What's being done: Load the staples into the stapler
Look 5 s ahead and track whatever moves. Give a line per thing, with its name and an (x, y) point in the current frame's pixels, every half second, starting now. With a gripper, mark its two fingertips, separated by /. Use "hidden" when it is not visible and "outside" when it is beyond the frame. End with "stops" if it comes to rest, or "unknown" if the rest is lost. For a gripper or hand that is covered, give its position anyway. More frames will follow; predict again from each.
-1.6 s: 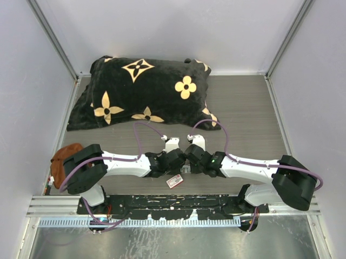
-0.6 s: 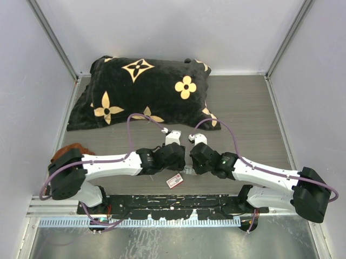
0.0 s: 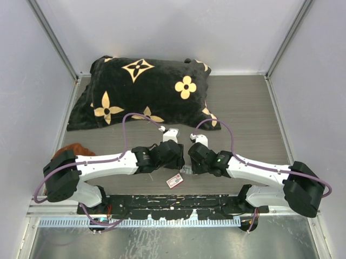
robot's left gripper: (175, 160)/(184, 162) (178, 165)/(185, 166) (178, 165)/(185, 167) (175, 166)/(182, 167) (175, 162)/(183, 163) (182, 170)/(187, 171) (189, 171)/(194, 171) (191, 172)/(195, 172) stops
robot's right gripper: (193, 169)/(197, 167) (194, 169)/(197, 169) (196, 170)/(196, 170) (197, 170)/(197, 170) (193, 169)/(193, 170) (194, 173)/(194, 173) (194, 174)/(194, 174) (194, 174)/(194, 174) (195, 174)/(195, 174) (192, 172)/(197, 173) (192, 172)/(200, 173)

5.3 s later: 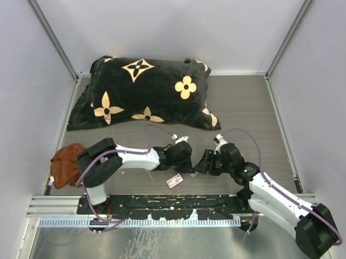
robot's left gripper: (193, 171)/(193, 171) (192, 170)/(193, 170) (193, 163)/(194, 163) (191, 154)/(191, 154) (190, 152)/(190, 151) (191, 151)/(191, 151) (191, 151)/(191, 151) (191, 151)/(191, 151) (188, 151)/(189, 150) (160, 148)/(168, 146) (153, 160)/(164, 157)
robot's right gripper: (194, 169)/(202, 170) (195, 165)/(205, 166) (193, 155)/(201, 156) (191, 154)/(193, 155) (191, 153)/(191, 153) (192, 152)/(191, 152) (192, 153)/(191, 153) (192, 153)/(192, 154) (192, 154)/(192, 154) (190, 153)/(191, 153) (191, 156)/(192, 155)

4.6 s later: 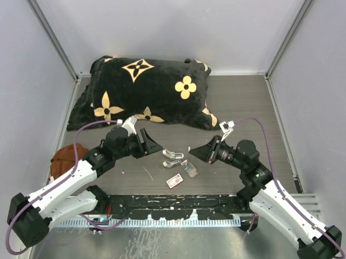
small beige stapler: (172, 163) (172, 164) (171, 164) (171, 164) (171, 162) (167, 166) (164, 166) stops
robot's left gripper: (154, 151)/(162, 148) (156, 163)/(167, 160) (161, 166)/(170, 164) (164, 167)/(167, 166) (162, 162)/(165, 162) (158, 162)/(161, 163) (151, 151)/(162, 156) (129, 132)/(143, 132) stops
robot's right gripper: (189, 151)/(191, 151) (191, 156)/(193, 156) (192, 157)/(193, 156) (192, 158)/(194, 157) (186, 163)/(187, 162) (178, 172)/(180, 170) (174, 170)/(176, 168) (170, 170)/(172, 168) stops

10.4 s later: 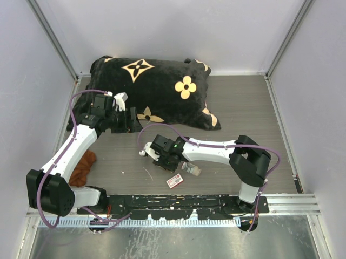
robot's right gripper: (170, 169)/(171, 166) (168, 172)/(171, 163) (168, 170)/(172, 161) (182, 159)/(191, 156) (189, 164)/(195, 164) (192, 169)/(197, 169) (192, 167)/(197, 167) (189, 165)/(193, 164) (185, 165)/(188, 165) stops

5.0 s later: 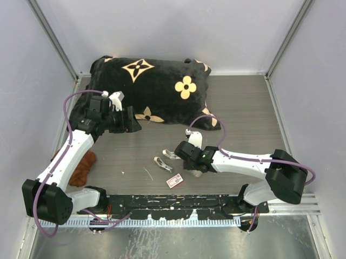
robot's right gripper: (186, 164)/(190, 164) (184, 165)/(189, 164) (184, 167)/(189, 165) (183, 164)/(188, 162) (184, 163)/(189, 161) (184, 164)/(188, 161) (187, 163)/(190, 161) (187, 160)/(191, 158) (198, 157)/(202, 157) (202, 163)/(206, 163) (199, 162)/(208, 161)

